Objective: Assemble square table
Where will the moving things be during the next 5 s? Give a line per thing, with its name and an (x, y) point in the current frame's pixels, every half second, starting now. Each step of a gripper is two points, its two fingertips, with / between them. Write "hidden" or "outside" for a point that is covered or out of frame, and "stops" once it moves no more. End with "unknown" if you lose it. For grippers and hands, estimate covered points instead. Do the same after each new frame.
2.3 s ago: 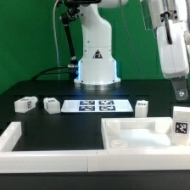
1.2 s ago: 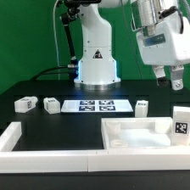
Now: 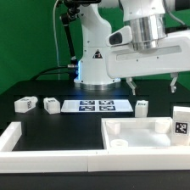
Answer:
white tagged table leg: (142, 109) (142, 109) (142, 109) (142, 109) (142, 109) (141, 109) (140, 109) (137, 99) (135, 81) (129, 71) (126, 71)
gripper: (140, 95)/(168, 93) (134, 101)/(162, 99) (129, 99)/(154, 98) (129, 102)/(154, 102) (128, 104)/(153, 105) (130, 107)/(154, 108) (136, 107)/(146, 108) (133, 105)/(144, 106) (128, 80)/(140, 79) (121, 67)/(135, 65) (117, 63)/(132, 60)

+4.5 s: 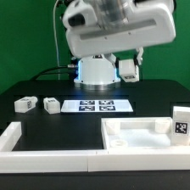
white tagged table leg: (129, 71) (126, 71) (117, 74) (110, 78) (115, 98) (119, 115) (120, 121) (118, 123) (121, 124) stops
gripper: (121, 67)/(135, 65) (117, 63)/(132, 60) (105, 66)/(122, 65) (101, 65)/(118, 65) (102, 84)/(119, 84) (111, 101)/(128, 101) (112, 109)/(129, 109) (109, 111)/(127, 111) (100, 110)/(136, 112) (100, 110)/(136, 112) (104, 101)/(141, 98)

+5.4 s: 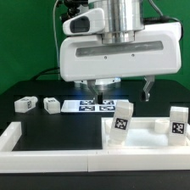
white tagged table leg: (121, 124) (121, 124) (119, 124) (119, 123) (121, 124) (124, 124) (126, 125) (123, 125) (121, 124) (120, 124) (123, 124)
gripper: (102, 104)/(139, 101) (97, 122)/(134, 120) (108, 121)/(125, 121) (112, 120)/(126, 122) (123, 119)/(128, 124) (119, 117)/(133, 124) (109, 117)/(141, 120) (106, 119)/(137, 117) (114, 119)/(129, 120) (121, 117)/(125, 122) (119, 117)/(128, 122)

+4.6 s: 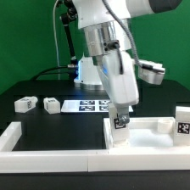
white tagged table leg: (119, 124) (123, 124) (123, 124) (120, 124) (119, 124) (122, 126) (122, 126) (122, 126) (120, 125) (119, 125) (120, 126)
gripper: (121, 117)/(123, 122) (115, 117)/(134, 122) (104, 119)/(137, 120) (108, 119)/(127, 118) (111, 119)/(123, 121) (120, 119)/(121, 125) (117, 112)/(131, 123) (110, 114)/(138, 121) (93, 120)/(129, 121) (104, 121)/(119, 122) (110, 120)/(116, 124)

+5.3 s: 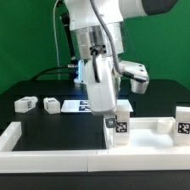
gripper: (112, 120)/(112, 125) (115, 115)/(128, 125) (108, 117)/(136, 124) (103, 120)/(138, 122) (111, 118)/(146, 120) (120, 119)/(132, 122) (131, 121)/(131, 126) (125, 120)/(134, 129) (113, 120)/(139, 124) (109, 119)/(137, 121) (116, 119)/(128, 122)

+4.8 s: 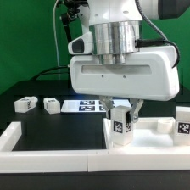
gripper: (115, 119)/(129, 121) (124, 118)/(128, 123) (126, 118)/(125, 127) (117, 120)/(138, 127) (103, 122)/(134, 124) (111, 122)/(124, 124) (118, 122)/(119, 126) (122, 121)/(117, 125) (123, 118)/(133, 128) (112, 120)/(142, 126) (117, 122)/(134, 126)

